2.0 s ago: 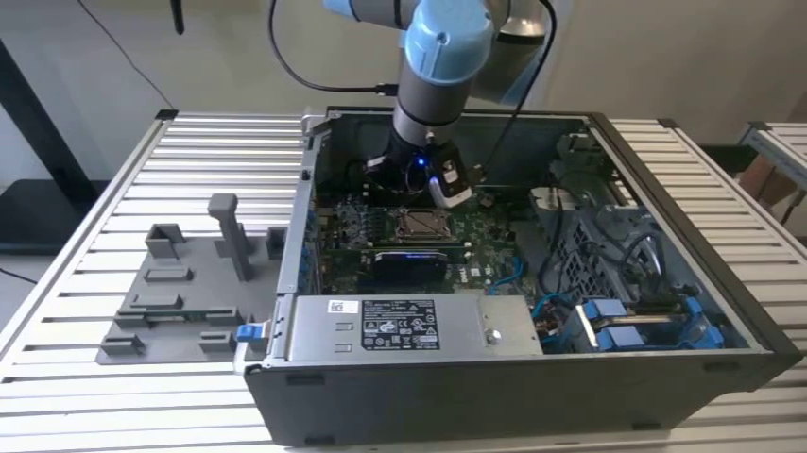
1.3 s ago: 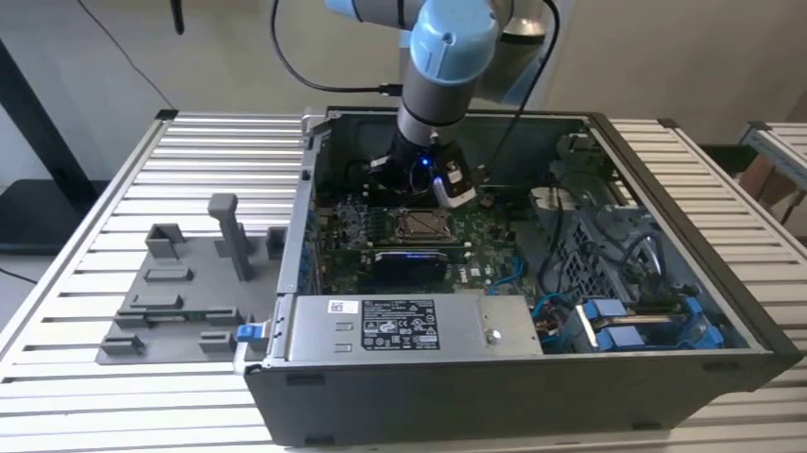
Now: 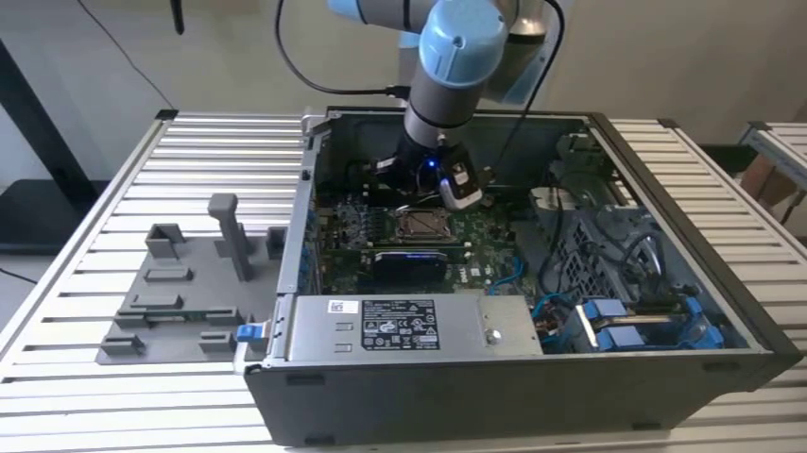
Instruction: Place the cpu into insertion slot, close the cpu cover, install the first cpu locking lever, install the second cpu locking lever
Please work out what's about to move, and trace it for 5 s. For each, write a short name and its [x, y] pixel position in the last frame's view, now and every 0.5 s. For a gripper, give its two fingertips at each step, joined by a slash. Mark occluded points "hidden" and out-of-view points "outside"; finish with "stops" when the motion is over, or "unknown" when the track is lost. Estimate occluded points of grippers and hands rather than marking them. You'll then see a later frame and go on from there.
gripper: [410, 202]/[410, 202] [412, 203]/[412, 203] [414, 204]/[414, 204] [417, 204]/[416, 204] [419, 205]/[418, 205] [421, 206]/[420, 206] stops

